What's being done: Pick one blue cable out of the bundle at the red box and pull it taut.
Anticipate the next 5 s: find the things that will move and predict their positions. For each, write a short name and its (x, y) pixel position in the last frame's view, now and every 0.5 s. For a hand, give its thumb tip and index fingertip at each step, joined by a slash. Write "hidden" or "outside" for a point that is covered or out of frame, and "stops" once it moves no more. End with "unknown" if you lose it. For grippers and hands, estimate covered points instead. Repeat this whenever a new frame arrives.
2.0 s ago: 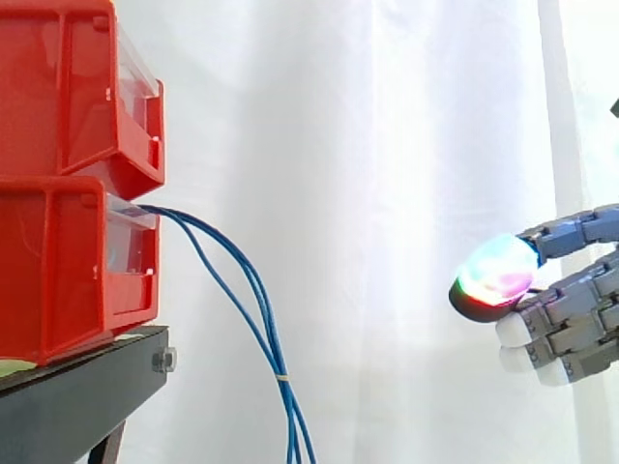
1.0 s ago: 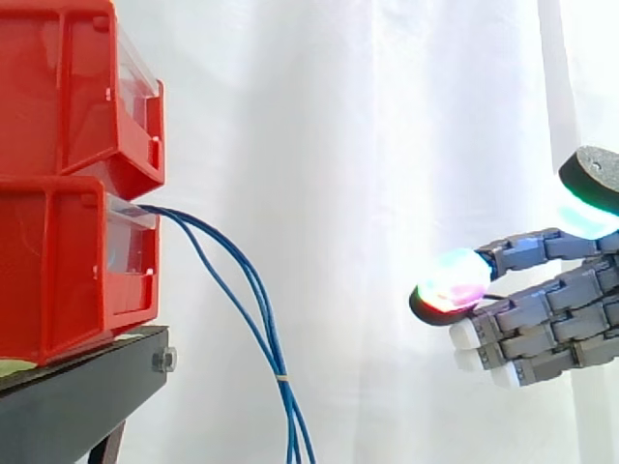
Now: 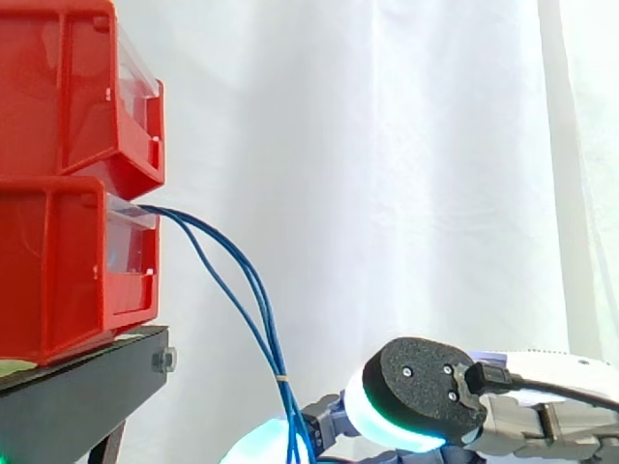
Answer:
blue cable: (247, 317) (247, 317) (251, 317) (264, 313) (267, 313) (268, 312) (265, 312) (262, 312) (269, 309) (266, 312) (246, 323)
blue cable: (261, 304) (261, 304) (265, 303) (276, 300) (278, 299) (278, 299) (275, 300) (272, 300) (279, 297) (277, 299) (274, 304)
blue cable: (267, 303) (267, 303) (271, 302) (281, 299) (284, 298) (284, 298) (281, 299) (277, 300) (284, 297) (282, 299) (277, 306)
five-fingered robot hand: (373, 408)/(250, 462) (357, 394)/(235, 449) (345, 384)/(238, 429) (344, 371)/(253, 422) (340, 348)/(257, 412) (335, 329)/(255, 400) (332, 335)/(249, 396) (330, 340)/(243, 391) (318, 355)/(245, 376) (318, 361)/(242, 385) (353, 462)/(261, 450)

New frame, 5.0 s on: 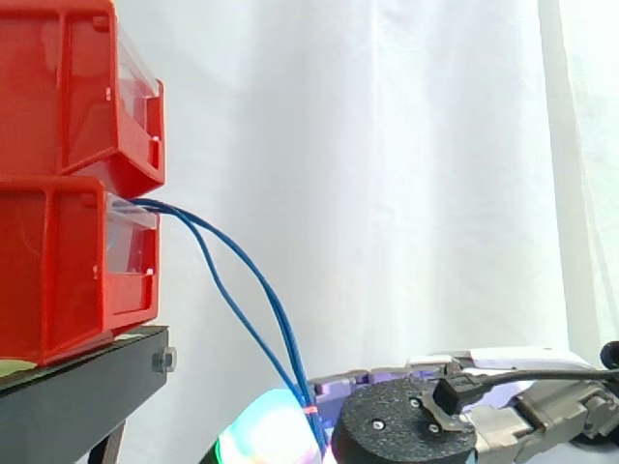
blue cable: (246, 323) (248, 323) (274, 312) (283, 308) (293, 304) (291, 311) (306, 319) (310, 323) (295, 330) (305, 313) (323, 306)
blue cable: (274, 304) (275, 303) (292, 292) (299, 289) (307, 286) (307, 289) (311, 292) (312, 294) (298, 288) (301, 280) (312, 276)
blue cable: (277, 306) (279, 305) (296, 296) (303, 293) (310, 291) (311, 295) (319, 294) (328, 306) (338, 324) (358, 314) (366, 307)
five-fingered robot hand: (353, 462)/(261, 450) (355, 419)/(267, 452) (358, 377)/(281, 414) (370, 374)/(286, 399) (383, 370)/(291, 384) (394, 343)/(288, 387) (386, 326)/(290, 385) (389, 322)/(292, 380) (418, 361)/(311, 410) (417, 328)/(327, 409) (421, 314)/(332, 388)

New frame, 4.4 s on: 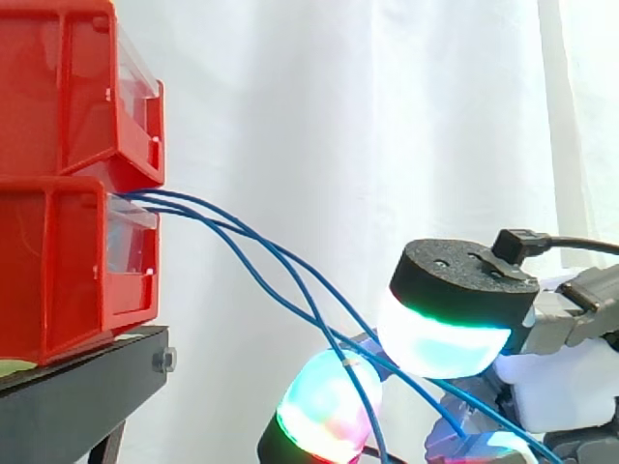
blue cable: (302, 314) (320, 307) (338, 300) (356, 293) (370, 290) (381, 278) (387, 254) (391, 236) (388, 240) (386, 245) (386, 247)
blue cable: (299, 281) (310, 277) (321, 273) (333, 269) (339, 267) (351, 262) (371, 251) (367, 249) (267, 278) (167, 308) (145, 314)
blue cable: (356, 315) (364, 309) (373, 302) (381, 296) (383, 289) (384, 273) (383, 245) (383, 225) (390, 231) (396, 237) (241, 290)
five-fingered robot hand: (417, 331)/(326, 413) (420, 317)/(331, 392) (423, 304)/(336, 372) (427, 290)/(341, 351) (419, 272)/(346, 341) (421, 251)/(355, 326) (435, 227)/(373, 303) (447, 210)/(386, 285) (456, 225)/(379, 288) (464, 240)/(372, 291) (454, 217)/(369, 292)

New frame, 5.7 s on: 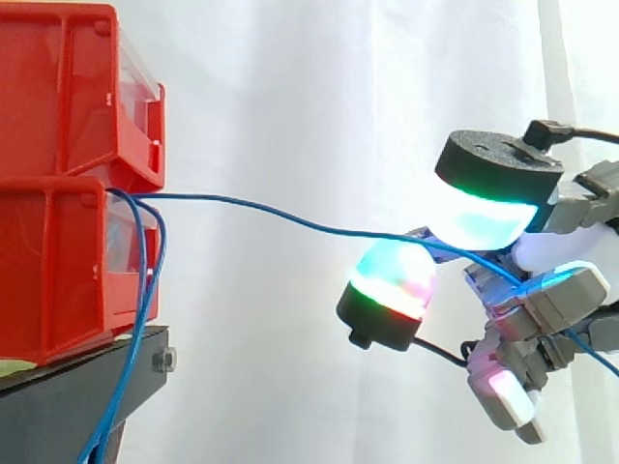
blue cable: (387, 236) (383, 232) (380, 230) (379, 233) (377, 236) (383, 231) (400, 232) (403, 229) (401, 234) (397, 240) (398, 241)
blue cable: (140, 314) (142, 314) (142, 314) (140, 315) (130, 317) stops
blue cable: (144, 316) (147, 316) (148, 316) (146, 316) (137, 317) stops
five-fingered robot hand: (461, 211)/(390, 285) (458, 206)/(399, 282) (451, 207)/(404, 281) (457, 219)/(408, 287) (477, 231)/(426, 293) (504, 238)/(456, 296) (510, 239)/(458, 297) (505, 228)/(457, 295) (492, 219)/(457, 296) (495, 231)/(458, 299) (498, 234)/(458, 300)

